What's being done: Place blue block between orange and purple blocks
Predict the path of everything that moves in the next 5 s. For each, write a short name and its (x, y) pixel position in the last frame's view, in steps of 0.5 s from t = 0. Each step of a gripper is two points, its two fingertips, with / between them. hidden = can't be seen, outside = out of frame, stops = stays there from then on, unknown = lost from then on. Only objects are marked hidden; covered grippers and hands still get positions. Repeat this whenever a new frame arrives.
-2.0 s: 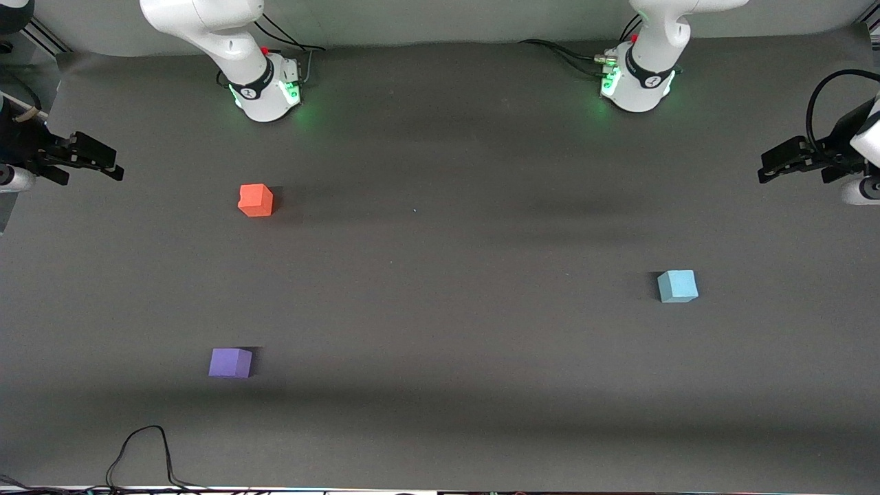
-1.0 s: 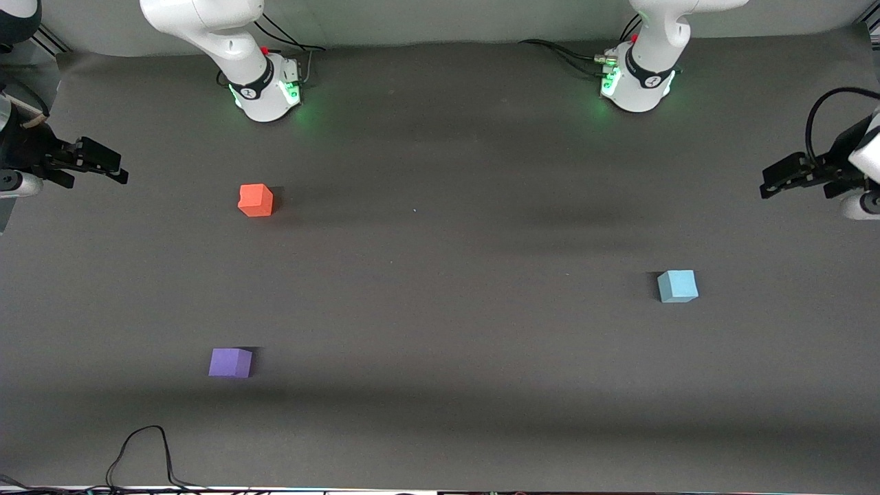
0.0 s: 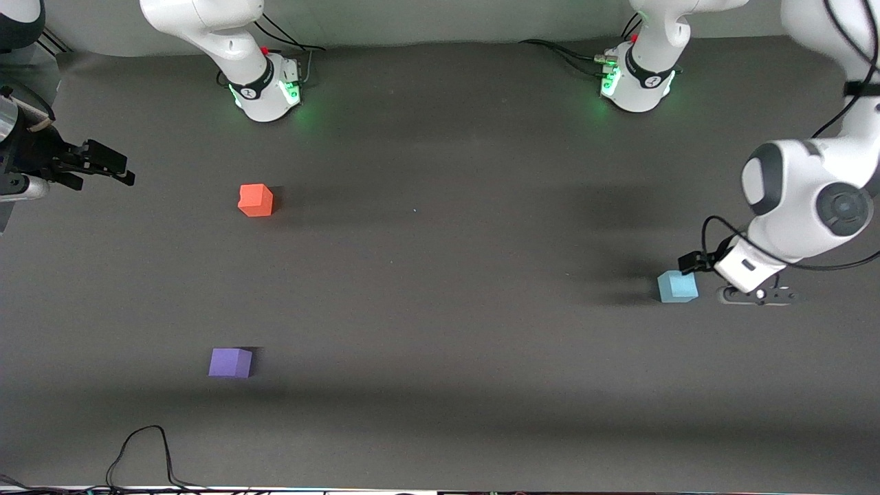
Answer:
light blue block: (678, 286) (678, 286) (678, 286) (679, 288) (690, 288) (700, 267) hidden (426, 234) (420, 236) (417, 238) hidden
robot's left gripper: (684, 272)/(726, 273) (659, 280)/(697, 281) (658, 281)/(694, 281) (664, 283)/(686, 284) (682, 285)/(705, 285) (671, 258)/(699, 256) (556, 239)/(583, 235) (427, 227)/(451, 223) (406, 232)/(427, 230) (398, 235)/(431, 232) (413, 255)/(452, 249)
robot's right gripper: (83, 185)/(131, 181) (79, 185)/(126, 182) (79, 185)/(126, 182) (71, 187)/(118, 184) (74, 188)/(121, 185) (76, 189)/(123, 185) (80, 193)/(126, 189) (84, 193)/(131, 189) (87, 194)/(133, 189) (90, 198)/(136, 194) (117, 203)/(164, 196)

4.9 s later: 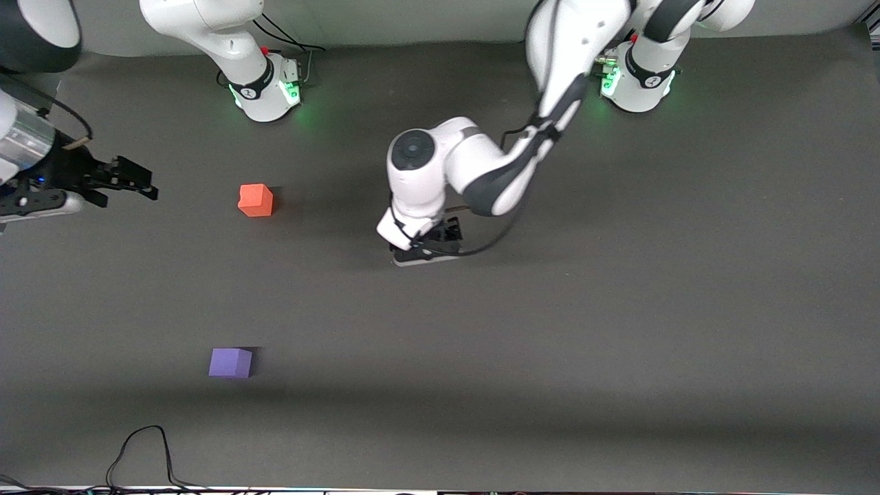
light blue block: hidden (417, 238) (417, 238) (417, 238) (417, 238) (415, 238) (406, 240) (304, 267) (250, 271) (240, 271) (248, 271)
robot's left gripper: (407, 253)/(446, 247) (551, 280)/(598, 271) (717, 261)/(768, 258) (752, 214)/(809, 211) (762, 206)/(821, 203) (767, 203)/(826, 201) stops
robot's right gripper: (110, 202)/(156, 196) (254, 219)/(299, 210) (376, 244)/(417, 236) (393, 254)/(429, 248) (393, 250)/(428, 246) (394, 243)/(425, 241) (396, 243)/(416, 241) (294, 270)/(317, 268) (214, 279)/(235, 276) (232, 276)/(251, 273) (236, 276)/(254, 272)

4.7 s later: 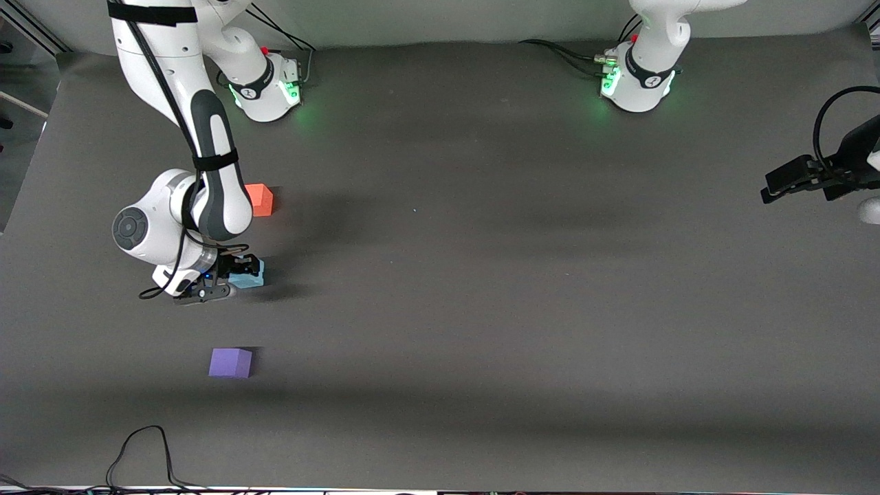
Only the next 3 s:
robot's right gripper: (236, 276)/(254, 272) (235, 275)/(254, 272) (226, 277)/(260, 271) (196, 268)/(236, 261) (157, 241)/(203, 226) (149, 231)/(199, 220) (132, 220)/(184, 211)

